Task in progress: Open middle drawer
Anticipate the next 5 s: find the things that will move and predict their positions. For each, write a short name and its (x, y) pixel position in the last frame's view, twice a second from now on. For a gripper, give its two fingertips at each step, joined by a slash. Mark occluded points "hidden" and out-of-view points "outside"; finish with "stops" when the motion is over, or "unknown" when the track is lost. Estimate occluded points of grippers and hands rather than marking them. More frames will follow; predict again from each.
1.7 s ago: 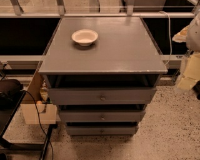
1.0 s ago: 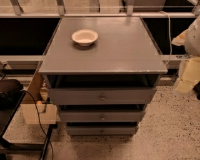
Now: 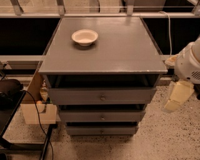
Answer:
robot gripper with tan fingers: (165, 62)/(164, 111) (160, 70)/(159, 118) (155, 78)/(154, 125) (151, 84)/(151, 130) (152, 89)/(150, 135) (147, 99)/(146, 143) (141, 108)/(140, 150) (135, 114)/(135, 154) (133, 117)/(133, 157) (131, 120)/(132, 159) (127, 122)/(129, 158)

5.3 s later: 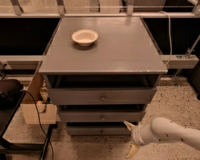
robot gripper with tan fingers: (124, 122)/(127, 157) (121, 121)/(124, 155) (118, 119)/(120, 152) (119, 116)/(120, 148) (118, 115)/(119, 147) (118, 111)/(119, 143) (118, 108)/(119, 140) (117, 106)/(118, 136) (116, 105)/(117, 134) stops

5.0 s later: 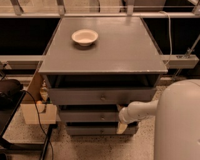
gray drawer with round knob: (102, 114) (102, 114) (102, 114) (102, 114) (102, 114) (102, 115) (102, 115) (102, 116) (102, 117) (102, 119) (102, 121)
robot gripper with tan fingers: (117, 104)/(118, 133) (118, 105)/(118, 134) (118, 105)/(119, 135) (119, 106)/(119, 135) (120, 107)/(120, 135) (120, 107)/(121, 137) (121, 108)/(121, 138) (121, 109)/(122, 139) (121, 112)/(123, 143) (121, 116)/(125, 148) (121, 120)/(127, 152)

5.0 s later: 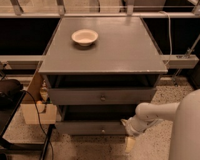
robot gripper with tan fingers: (121, 120)/(127, 152) (121, 120)/(126, 154) (118, 113)/(123, 148) (115, 109)/(119, 142) (113, 107)/(116, 139) (114, 107)/(116, 138) (117, 109)/(117, 138) (118, 112)/(119, 141) (118, 116)/(120, 145) (119, 118)/(120, 148) (119, 119)/(121, 150)

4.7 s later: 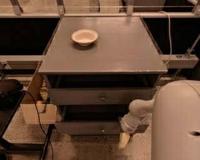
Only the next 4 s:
gray drawer with round knob: (102, 121) (102, 122) (102, 123) (102, 124) (102, 124) (102, 125) stops
robot gripper with tan fingers: (119, 118)/(121, 148) (119, 119)/(122, 150) (120, 122)/(124, 152) (122, 124)/(126, 154) (123, 125)/(127, 155) (124, 126)/(129, 156) (126, 129)/(131, 158) (125, 128)/(131, 159) (122, 123)/(128, 158)

